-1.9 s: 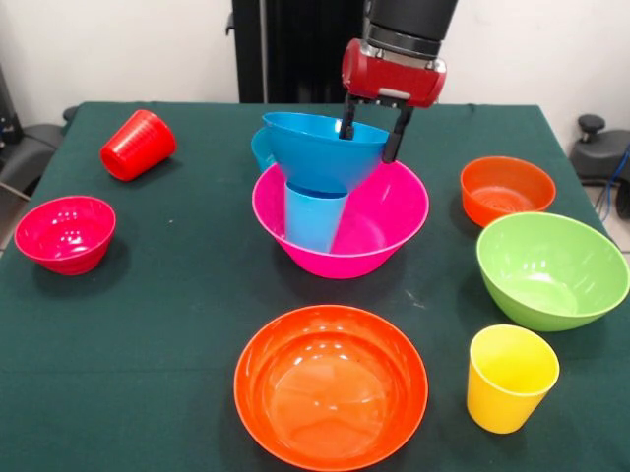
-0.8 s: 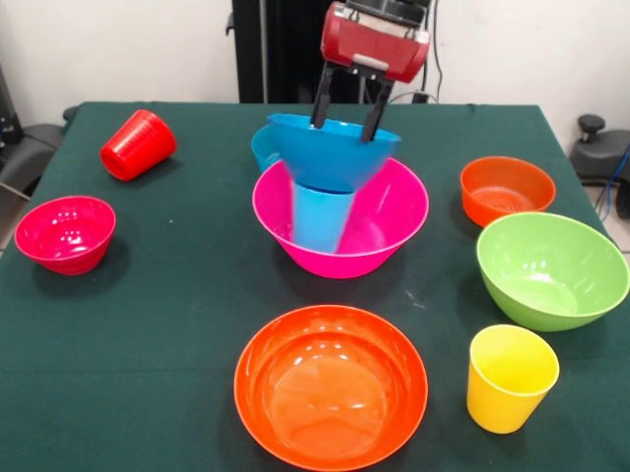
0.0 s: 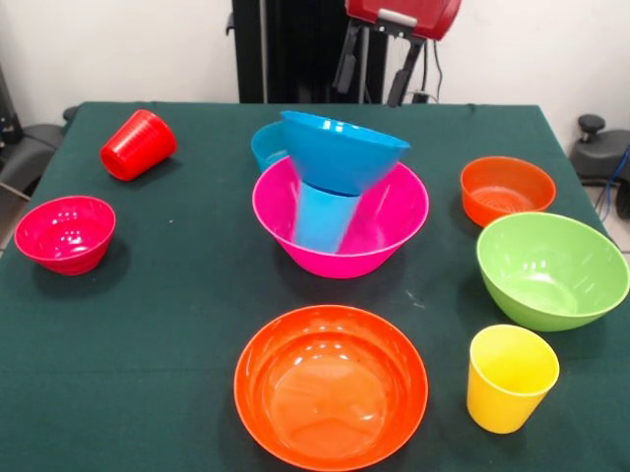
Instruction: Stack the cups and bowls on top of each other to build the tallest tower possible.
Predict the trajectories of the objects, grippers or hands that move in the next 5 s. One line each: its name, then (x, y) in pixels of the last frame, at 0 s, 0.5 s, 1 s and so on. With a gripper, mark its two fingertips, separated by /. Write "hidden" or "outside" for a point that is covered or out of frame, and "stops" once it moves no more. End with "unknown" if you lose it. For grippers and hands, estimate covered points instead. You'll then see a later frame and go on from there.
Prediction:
blue bowl: (343, 152) (360, 157) (372, 161) (351, 154) (369, 163) (366, 160) (364, 159) (372, 156) (379, 153) (380, 157) (383, 160)
light blue cup: (324, 218) (326, 218) (332, 220) (316, 215) (324, 218) (320, 215) (316, 211) (318, 196) (317, 187) (313, 192) (317, 200)
large pink bowl: (341, 212) (341, 212) (341, 212) (341, 212) (341, 212) (341, 212) (341, 211) (342, 202) (343, 196) (340, 197) (344, 201)
gripper: (391, 105)/(351, 94) (403, 106)/(361, 96) (432, 115)/(391, 106) (458, 107)/(418, 100) (475, 107)/(437, 101) (484, 112)/(447, 108) (462, 146)/(427, 142) (439, 180)/(406, 175) (458, 181)/(425, 178) (471, 172)/(437, 169) (483, 143)/(448, 140)

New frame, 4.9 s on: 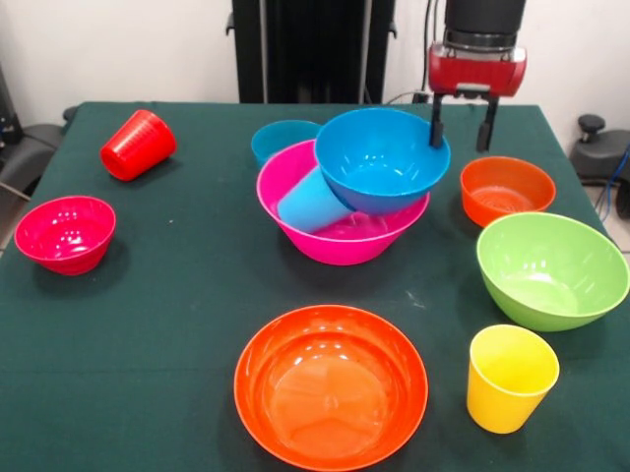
gripper: (480, 151)/(445, 148) (488, 124)/(453, 121) (486, 117)/(450, 114) (501, 111)/(464, 108) (532, 117)/(493, 113) (539, 149)/(502, 144) (522, 180)/(486, 174) (522, 183)/(487, 178) (552, 177)/(516, 171) (559, 176)/(525, 171) (554, 185)/(521, 181)

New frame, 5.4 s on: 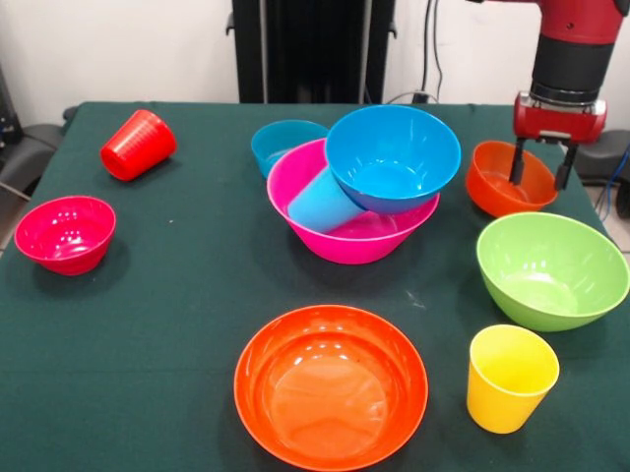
gripper: (557, 191)/(524, 186) (559, 194)/(526, 189) (577, 188)/(542, 184) (590, 184)/(554, 181) (593, 181)/(557, 178) (579, 177)/(543, 173) (554, 182)/(520, 176) (537, 188)/(505, 182) (526, 192)/(495, 185) (530, 187)/(498, 180) (549, 174)/(515, 168)

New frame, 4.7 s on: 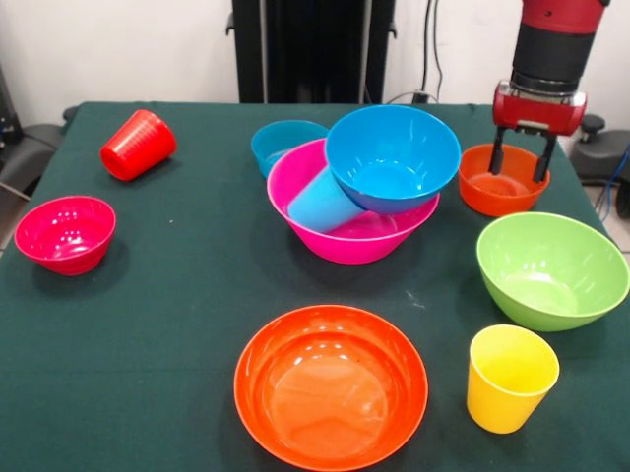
gripper: (537, 182)/(504, 176) (552, 172)/(517, 167) (550, 173)/(517, 168) (537, 178)/(506, 172) (536, 179)/(505, 173) (539, 179)/(508, 173) (568, 178)/(535, 172) (577, 183)/(544, 177) (572, 186)/(539, 179) (560, 192)/(528, 184) (542, 198)/(512, 190)

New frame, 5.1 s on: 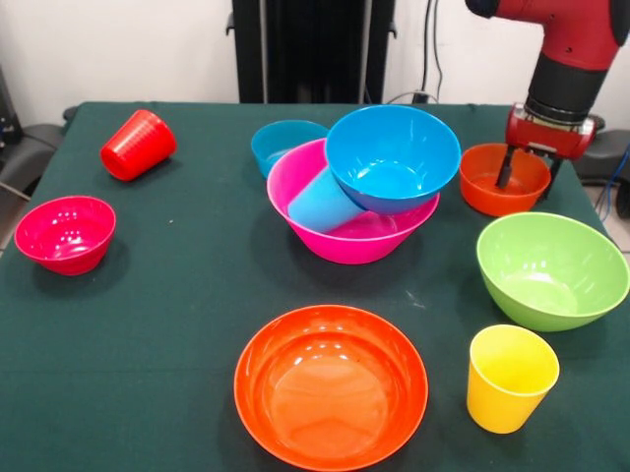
small orange bowl: (504, 180) (494, 177) (475, 148) (438, 91) (440, 62) (439, 49) (377, 51) (344, 66) (367, 87) (383, 113) (365, 133)
gripper: (539, 199)/(509, 191) (530, 193)/(530, 193) (512, 168)/(512, 168) (471, 113)/(471, 113) (481, 86)/(481, 86) (489, 77)/(489, 77) (415, 82)/(415, 82) (391, 99)/(391, 99) (424, 120)/(424, 120) (434, 140)/(434, 140) (407, 164)/(407, 164)

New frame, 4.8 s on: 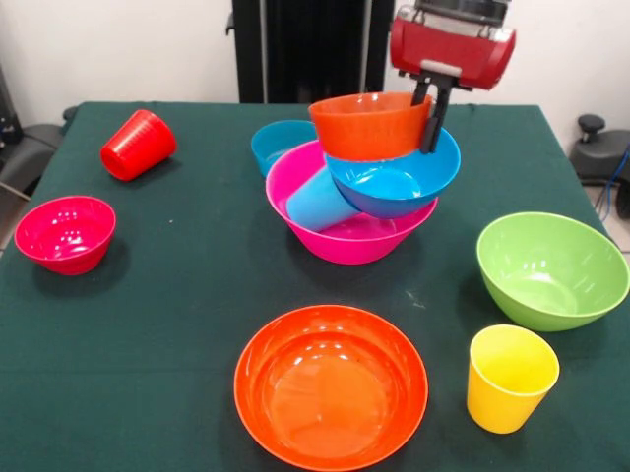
small orange bowl: (371, 126) (355, 143) (357, 146) (374, 141) (379, 138) (389, 167) stops
gripper: (420, 152)/(420, 152) (402, 168)/(402, 168) (403, 171)/(403, 171) (417, 167)/(417, 167) (425, 162)/(425, 162) (443, 166)/(407, 155) (444, 146)/(407, 135) (368, 117)/(332, 104) (190, 144)/(155, 131) (131, 177)/(88, 170) (191, 219)/(144, 224)

